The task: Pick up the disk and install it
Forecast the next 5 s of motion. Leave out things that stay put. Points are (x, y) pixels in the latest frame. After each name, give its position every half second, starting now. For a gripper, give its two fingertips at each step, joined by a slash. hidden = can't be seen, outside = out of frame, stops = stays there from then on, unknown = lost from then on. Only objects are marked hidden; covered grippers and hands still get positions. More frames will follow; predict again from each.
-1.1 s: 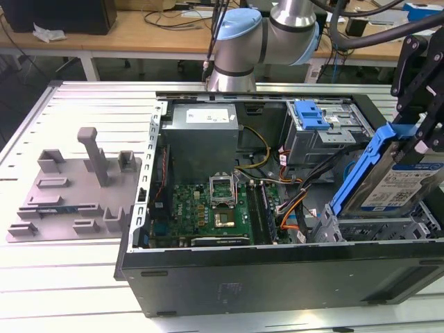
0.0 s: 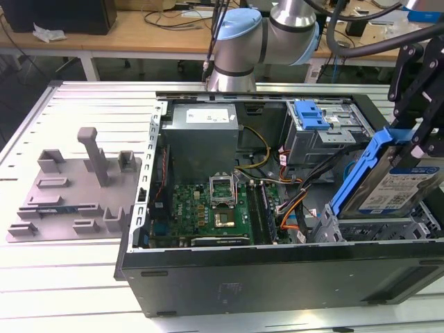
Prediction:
hard disk in blue caddy: (392, 178) (390, 180) (388, 182) (386, 184) (384, 186) (382, 188) (380, 190) (370, 206) (361, 221) stops
gripper: (392, 139)/(403, 156) (391, 141)/(402, 158) (389, 144)/(400, 161) (387, 147)/(398, 164) (386, 150)/(396, 166) (385, 152)/(395, 168) (382, 155)/(392, 171) (380, 156)/(390, 174) stops

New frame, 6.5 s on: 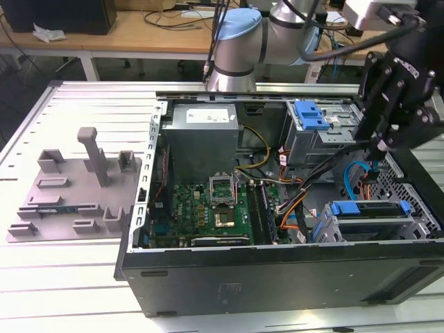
gripper: (365, 135)/(376, 153) (357, 124)/(367, 140) (359, 120)/(369, 136) (369, 119)/(378, 135) (381, 120)/(391, 135) (393, 126)/(405, 140) (402, 129)/(414, 143) (400, 128)/(413, 140) (399, 130)/(411, 142) (397, 132)/(407, 144) (392, 135)/(402, 147)

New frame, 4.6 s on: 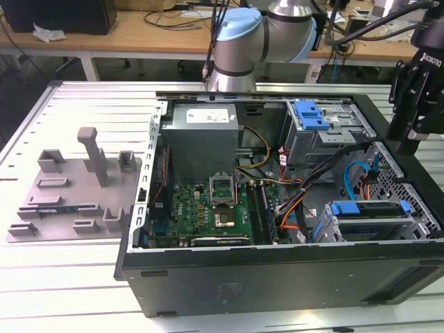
gripper: (396, 133)/(406, 145) (392, 136)/(402, 147) (390, 140)/(400, 152) (386, 141)/(396, 152) (384, 143)/(394, 154) (384, 144)/(393, 155) (384, 148)/(391, 156) (384, 152)/(390, 158) (385, 155)/(391, 161) (383, 156)/(387, 162) (380, 153)/(385, 159)

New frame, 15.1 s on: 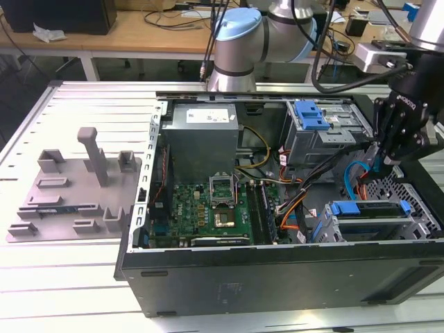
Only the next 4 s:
gripper: (381, 164)/(383, 167) (380, 164)/(382, 167) (381, 166)/(383, 169) (382, 168)/(384, 171) (384, 171)/(386, 174) (385, 173)/(387, 176) (385, 173)/(387, 176) (385, 174)/(388, 177) (388, 177)/(390, 180)

